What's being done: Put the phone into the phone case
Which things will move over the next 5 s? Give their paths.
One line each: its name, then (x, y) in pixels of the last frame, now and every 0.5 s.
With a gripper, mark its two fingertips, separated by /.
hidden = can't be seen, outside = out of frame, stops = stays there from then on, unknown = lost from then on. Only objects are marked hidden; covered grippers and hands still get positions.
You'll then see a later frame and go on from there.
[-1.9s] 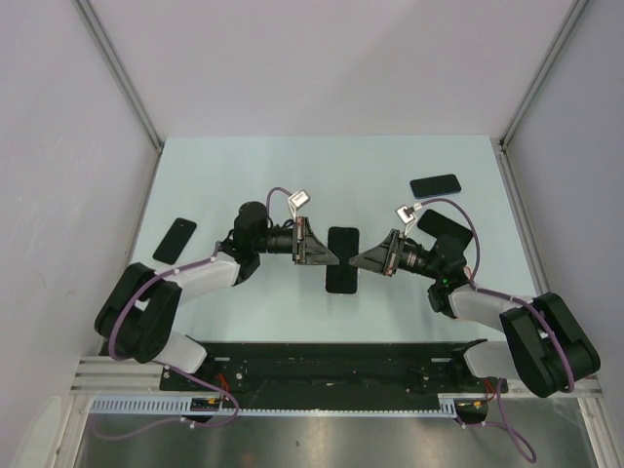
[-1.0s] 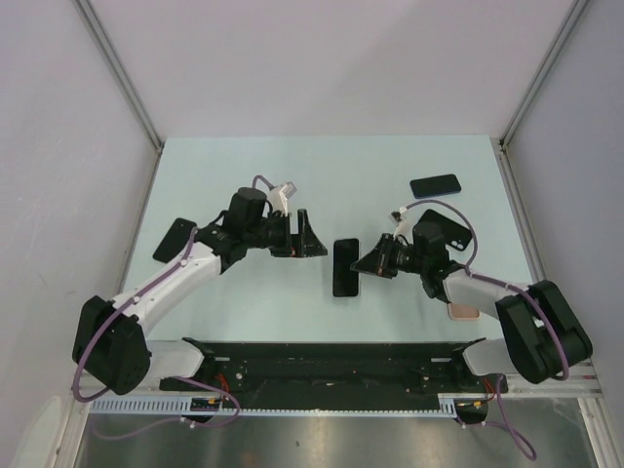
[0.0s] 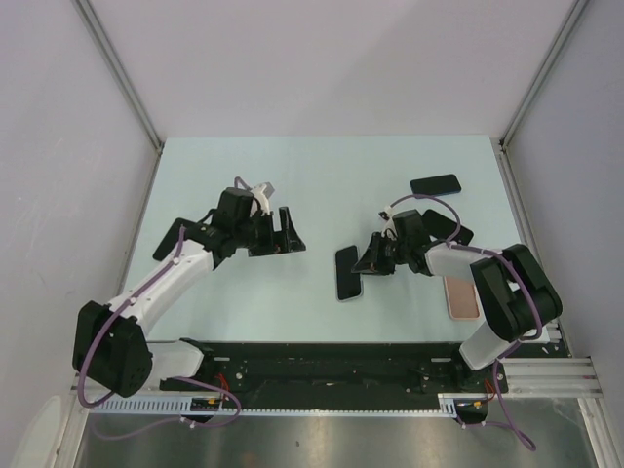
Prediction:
black phone: (175, 240) (175, 240) (175, 240) (175, 240) (175, 240) (182, 246) (198, 249) (202, 248) (207, 247) (213, 248) (216, 249)
robot's left gripper: (278, 249)/(303, 246) (232, 238)/(255, 223) (169, 208)/(194, 191) (159, 220)/(185, 207) (162, 230)/(186, 216) (170, 246)/(194, 231) (185, 251)/(211, 241) (191, 249)/(217, 242) (195, 248)/(221, 241) (201, 250)/(227, 242) (204, 251)/(229, 243)
robot's right gripper: (355, 271)/(356, 271) (357, 271)/(362, 272) (356, 260)/(377, 266) (357, 251)/(381, 255) (359, 248)/(383, 251) (365, 243)/(388, 247) (365, 245)/(387, 248) (370, 229)/(394, 236) (432, 202)/(451, 210) (463, 216)/(482, 229) (466, 236)/(475, 240)

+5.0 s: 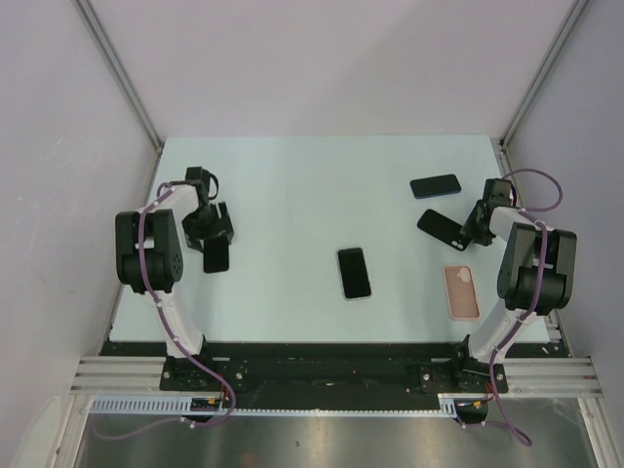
black phone: (216, 249) (222, 249) (223, 249) (225, 249) (225, 250) (231, 250) (249, 253) (260, 254) stops
black phone case: (445, 229) (442, 230) (423, 212) (371, 233) (318, 284) (320, 290) stops
robot's left gripper: (204, 251)/(229, 243) (211, 252)/(236, 245) (211, 252)/(236, 245) (213, 253)/(238, 246) (214, 253)/(238, 246) (215, 253)/(238, 247) (236, 257)/(255, 247) (253, 259)/(269, 247) (256, 260)/(271, 246) (258, 260)/(272, 246) (249, 258)/(271, 242)
robot's right gripper: (466, 236)/(475, 240) (469, 235)/(469, 235) (451, 210)/(451, 210) (375, 206)/(375, 206) (312, 256)/(312, 256) (311, 263)/(310, 254) (300, 247)/(306, 239) (276, 261)/(285, 259) (271, 261)/(279, 259) (276, 260)/(276, 260) (274, 263)/(274, 263)

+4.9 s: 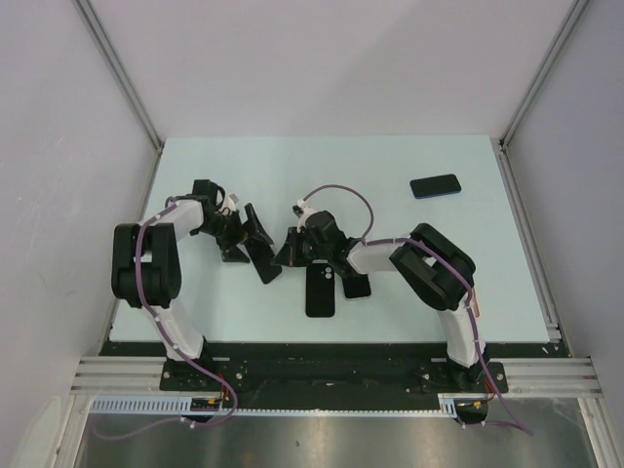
black phone: (262, 257) (271, 256) (311, 250) (326, 281) (323, 286) (323, 289) (324, 290) (325, 289) (326, 289) (327, 294) (325, 296)
robot's left gripper: (250, 260)/(272, 243) (243, 244)/(262, 232) (266, 241)/(266, 241) (298, 269)/(304, 267) (300, 280)/(313, 276) (309, 279)/(309, 279) (310, 279)/(310, 279) (311, 278)/(311, 278) (312, 278)/(312, 278) (313, 283)/(313, 283) (310, 286)/(310, 286)
robot's right gripper: (274, 262)/(274, 262) (281, 258)/(281, 258) (322, 260)/(322, 260) (335, 291)/(335, 291) (337, 292)/(337, 292) (335, 293)/(335, 293) (322, 295)/(327, 294) (314, 297)/(323, 294) (313, 292)/(326, 289) (315, 283)/(336, 279) (321, 277)/(341, 274)

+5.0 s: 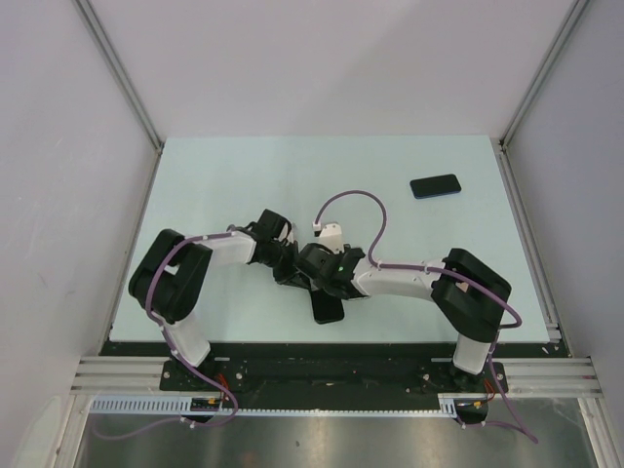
black phone: (325, 296) (313, 292) stops
black phone case: (325, 296) (313, 292) stops
robot's left gripper: (309, 286)/(309, 286) (295, 280)/(299, 280) (284, 271)/(294, 270) (292, 292)/(293, 292) (296, 302)/(296, 302) (297, 304)/(297, 304) (296, 304)/(296, 304) (295, 303)/(295, 303) (298, 308)/(298, 308) (295, 306)/(296, 306) (295, 290)/(301, 288)
robot's right gripper: (321, 277)/(342, 274) (320, 281)/(339, 278) (318, 289)/(332, 289) (318, 292)/(332, 292) (319, 296)/(332, 298) (314, 298)/(327, 301) (313, 298)/(327, 300) (313, 298)/(327, 300) (313, 297)/(327, 300) (313, 297)/(327, 299) (317, 288)/(332, 291)

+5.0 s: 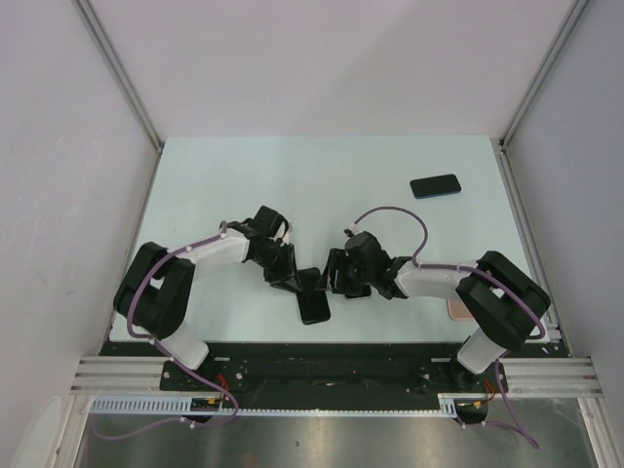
black phone: (311, 295) (310, 295) (307, 296) (307, 296) (309, 288) (313, 268) (314, 267) (312, 269) (311, 267) (312, 256) (313, 256)
black phone case: (311, 295) (310, 295) (307, 296) (307, 296) (309, 288) (313, 268) (314, 267) (312, 269) (311, 267) (312, 256) (313, 256)
robot's left gripper: (296, 290)/(301, 288) (295, 292)/(297, 291) (293, 292)/(294, 292) (295, 293)/(296, 293) (285, 282)/(294, 276) (288, 245)/(296, 239) (295, 249)/(300, 244) (301, 245)/(301, 245) (298, 254)/(303, 248) (306, 269)/(307, 268) (304, 277)/(308, 271)
robot's right gripper: (316, 288)/(332, 291) (308, 287)/(322, 291) (304, 285)/(315, 290) (307, 292)/(311, 294) (310, 281)/(311, 281) (316, 265)/(316, 266) (316, 264)/(316, 264) (312, 264)/(313, 268) (313, 262)/(313, 263) (314, 254)/(314, 255) (316, 251)/(316, 252)

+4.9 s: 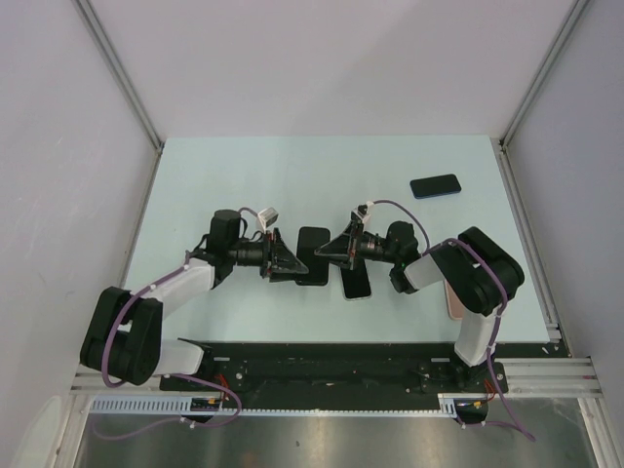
black phone: (313, 256) (315, 256) (311, 261) (308, 267) (305, 263) (303, 263) (315, 274) stops
black phone case: (313, 256) (315, 256) (311, 261) (308, 267) (305, 263) (303, 263) (315, 274) stops
robot's left gripper: (304, 276)/(308, 270) (306, 277)/(306, 277) (300, 283)/(306, 276) (305, 274)/(305, 274) (300, 266)/(301, 266) (298, 270)/(298, 270) (313, 279)/(314, 279) (301, 287)/(313, 281) (290, 250)/(314, 245) (268, 254)/(298, 252) (268, 251)/(296, 249)
robot's right gripper: (315, 251)/(315, 253) (317, 249)/(317, 253) (313, 255)/(314, 257) (308, 260)/(309, 268) (323, 252)/(325, 265) (348, 226)/(369, 227) (384, 237)/(405, 247) (394, 236)/(418, 246) (430, 233)/(454, 250) (450, 257)/(464, 268) (451, 262)/(462, 270)

